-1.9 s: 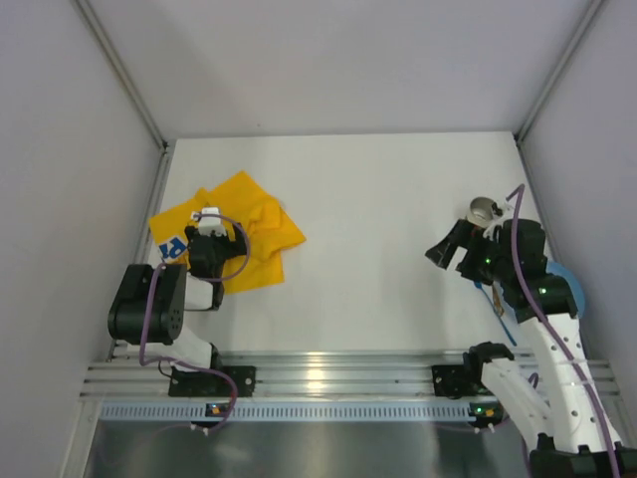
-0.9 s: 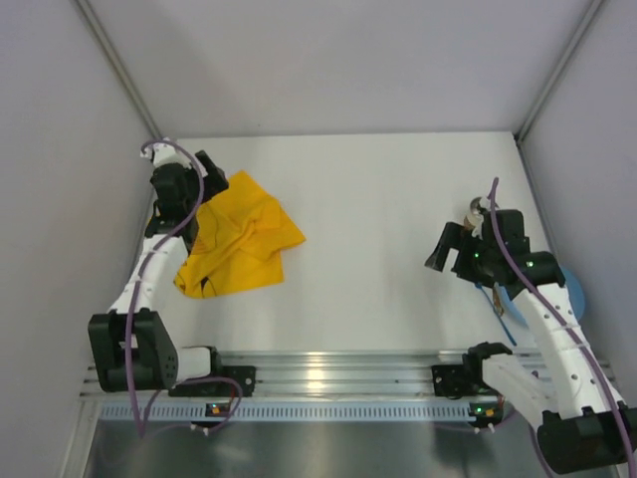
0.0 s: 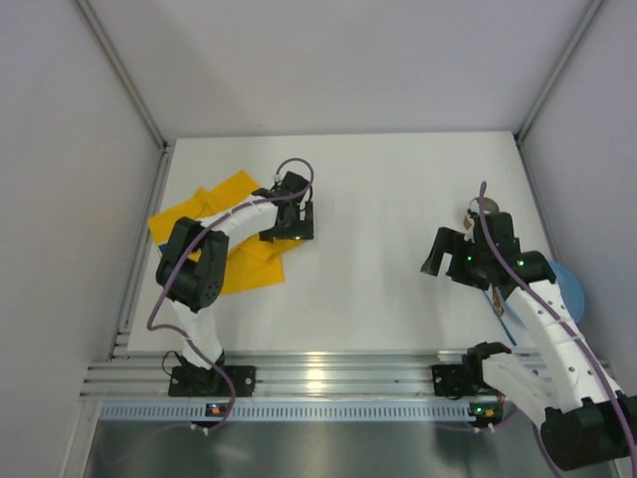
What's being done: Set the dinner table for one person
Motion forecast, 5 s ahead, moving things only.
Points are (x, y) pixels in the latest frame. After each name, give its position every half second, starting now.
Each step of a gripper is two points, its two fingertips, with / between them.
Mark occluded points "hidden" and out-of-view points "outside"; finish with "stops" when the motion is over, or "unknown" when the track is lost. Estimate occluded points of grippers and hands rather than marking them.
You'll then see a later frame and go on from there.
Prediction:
yellow cloth placemat: (227, 235) (227, 235) (247, 229) (291, 218) (313, 212) (313, 212) (330, 223) (343, 226) stops
robot's left gripper: (272, 240)/(304, 239) (290, 234)/(299, 234) (323, 193)/(323, 193) (368, 195)/(395, 181) (284, 194)/(315, 185) (265, 234)/(296, 230) (288, 260)/(320, 256) (312, 268)/(343, 259) (325, 260)/(357, 252) (276, 247)/(311, 244) (262, 262)/(297, 260)
robot's right gripper: (423, 269)/(457, 278) (425, 268)/(458, 278) (425, 269)/(460, 278) (425, 256)/(459, 267) (385, 254)/(416, 261) (386, 269)/(417, 275) (391, 269)/(423, 276) (397, 233)/(433, 238) (450, 195)/(489, 208) (489, 211)/(520, 233) (495, 209)/(519, 227)

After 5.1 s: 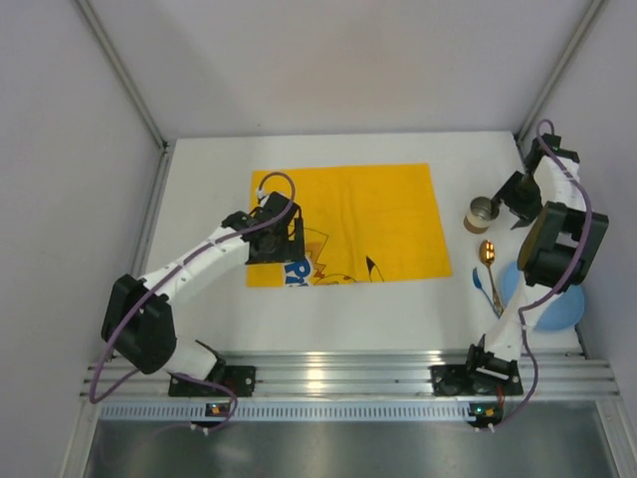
metal cup: (481, 214) (467, 179) (419, 164) (411, 178) stops
blue plate: (542, 294) (542, 294) (542, 294) (542, 294) (542, 294) (542, 294) (543, 286) (509, 235) (424, 179) (360, 214) (352, 231)
robot's left gripper: (262, 260)/(297, 258) (264, 257)/(297, 255) (266, 249)/(299, 248) (251, 248)/(285, 245) (261, 254)/(294, 252) (276, 262)/(309, 263) (274, 267)/(307, 267) (272, 270)/(305, 269) (250, 266)/(286, 262) (220, 283)/(256, 271) (214, 290)/(251, 277)
robot's right gripper: (494, 215)/(511, 227) (490, 198)/(491, 199) (428, 174)/(429, 174) (408, 173)/(430, 184) (471, 202)/(501, 219) (512, 264)/(533, 285) (520, 267)/(521, 268) (508, 183)/(509, 183) (367, 162)/(368, 162) (325, 207)/(326, 207) (318, 233)/(319, 233)

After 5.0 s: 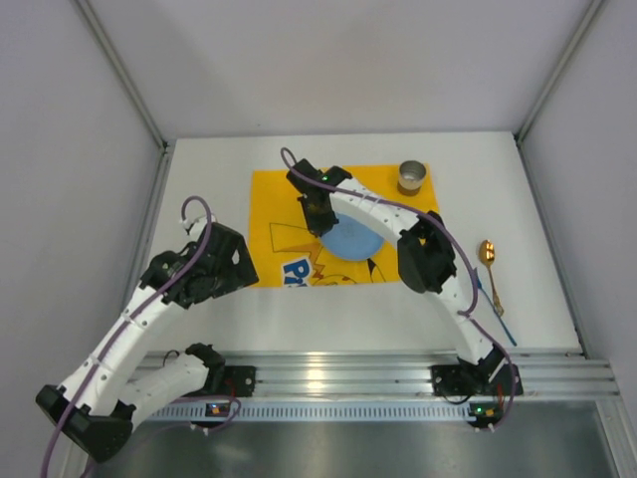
gold spoon: (492, 277) (492, 277) (492, 277) (492, 277) (492, 276) (491, 261) (465, 236) (417, 246) (403, 237) stops
blue fork: (494, 306) (494, 306) (493, 305) (492, 304) (492, 304) (482, 304) (472, 302) stops
robot's left gripper: (214, 290)/(251, 277) (221, 284)/(258, 273) (238, 272)/(274, 265) (264, 273)/(298, 268) (268, 278)/(300, 272) (268, 279)/(300, 273) (272, 268)/(304, 261) (265, 268)/(298, 259) (250, 277)/(284, 267) stops
robot's right gripper: (317, 235)/(318, 235) (299, 252)/(323, 244) (378, 209)/(405, 210) (485, 264)/(502, 279) (490, 279)/(498, 285) (491, 268)/(491, 268) (473, 212)/(473, 213) (414, 247)/(414, 247) (403, 238)/(403, 238) (396, 238)/(411, 237) (427, 236)/(450, 238)

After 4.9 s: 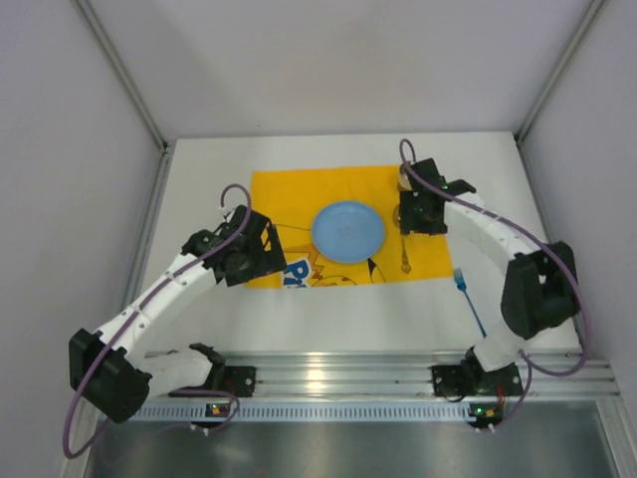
blue fork: (471, 304) (471, 304) (471, 304) (468, 303) (467, 301) (467, 299) (468, 300) (453, 301) (455, 294) stops
robot's left gripper: (248, 278)/(283, 268) (258, 284)/(291, 274) (256, 291)/(288, 281) (257, 288)/(289, 278) (254, 287)/(287, 278) (255, 286)/(288, 277) (260, 287)/(292, 278) (258, 293)/(290, 283) (264, 283)/(296, 275) stops
robot's right gripper: (408, 232)/(430, 232) (467, 274)/(482, 280) (461, 284)/(476, 288) (449, 280)/(463, 282) (458, 253)/(466, 253) (449, 254)/(475, 259) (445, 277)/(467, 282) (450, 277)/(457, 279) (453, 265)/(468, 267) (452, 274)/(465, 278) (453, 285)/(456, 286)

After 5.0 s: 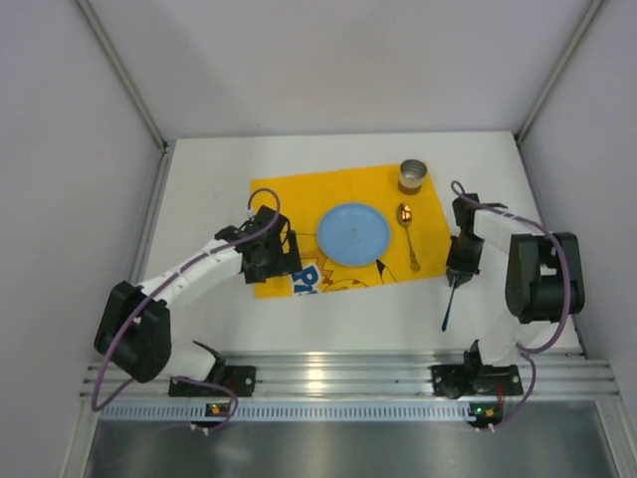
yellow cloth placemat: (351, 229) (351, 229) (351, 229) (350, 228) (342, 223) (339, 221) stops
blue plate: (353, 234) (353, 234) (353, 234) (352, 233) (343, 229) stops
gold spoon: (408, 236) (408, 236) (408, 236) (407, 236) (398, 237) (394, 236) (393, 236) hidden (393, 236) stops
blue fork: (452, 293) (453, 290) (457, 286) (459, 284) (459, 284) (421, 243) (318, 225) (278, 226) (278, 232) stops
robot's left gripper: (266, 279)/(298, 272) (260, 277)/(293, 270) (255, 242)/(286, 233) (258, 228)/(285, 224) (266, 217)/(274, 215) (249, 213)/(279, 207) (226, 228)/(259, 216) (208, 273)/(243, 258) (204, 291)/(239, 275) (210, 267)/(244, 252) (224, 188)/(258, 176)
robot's right gripper: (453, 285)/(457, 286) (456, 281)/(457, 281) (464, 265)/(465, 265) (467, 268)/(467, 268) (467, 269)/(467, 269) (439, 228)/(440, 228) (299, 201)/(299, 201) (276, 221)/(276, 221) (274, 221)/(281, 223) (269, 199)/(289, 199) (362, 266)/(391, 256)

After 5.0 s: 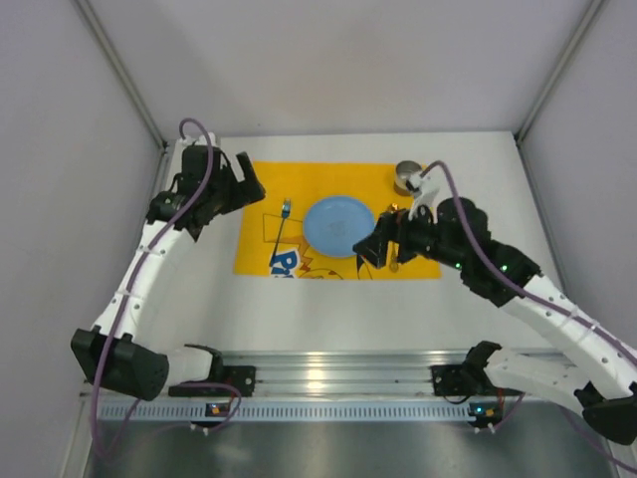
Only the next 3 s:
robot's left gripper: (229, 203)/(262, 191) (215, 231)/(249, 228) (214, 248)/(246, 246) (207, 235)/(238, 231) stops
robot's right gripper: (354, 245)/(383, 232) (404, 277)/(431, 270) (404, 289)/(431, 283) (406, 294)/(434, 288) (443, 276)/(472, 285) (425, 241)/(466, 239) (437, 231)/(470, 234)

